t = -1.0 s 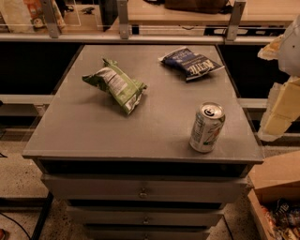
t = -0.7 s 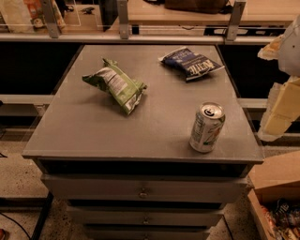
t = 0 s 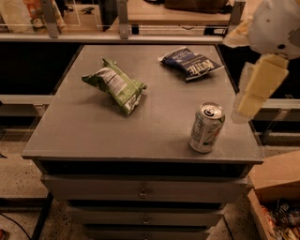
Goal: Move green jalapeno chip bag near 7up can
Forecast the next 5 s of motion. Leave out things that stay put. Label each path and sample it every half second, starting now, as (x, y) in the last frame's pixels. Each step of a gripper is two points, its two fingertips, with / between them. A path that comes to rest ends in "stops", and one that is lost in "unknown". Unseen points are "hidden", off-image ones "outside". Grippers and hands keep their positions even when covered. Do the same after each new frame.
green jalapeno chip bag: (116, 86) (116, 86) (116, 86) (116, 86) (116, 86) (116, 86) (116, 86) (116, 86) (116, 86) (116, 86) (123, 82)
robot gripper with yellow fingers: (238, 119)/(224, 42) (205, 105)/(196, 31) (172, 92)/(168, 21) (152, 84)/(155, 27) (132, 76)/(143, 33) (123, 81)/(137, 43) (114, 89)/(128, 54) (108, 94)/(123, 61) (102, 98)/(117, 68) (106, 96)/(114, 80) (115, 92)/(121, 78)

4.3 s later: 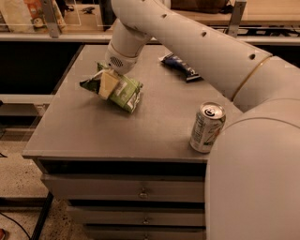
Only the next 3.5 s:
green jalapeno chip bag: (114, 88) (120, 84) (127, 80) (136, 76) (149, 75) (158, 77) (158, 89) (157, 100)
robot gripper with yellow fingers: (103, 97)/(112, 81) (112, 93)/(119, 79) (120, 89)/(126, 77) (131, 85)/(136, 75) (144, 84)/(149, 75) (153, 86)/(157, 76) (153, 95)/(161, 77) (151, 103)/(162, 77)

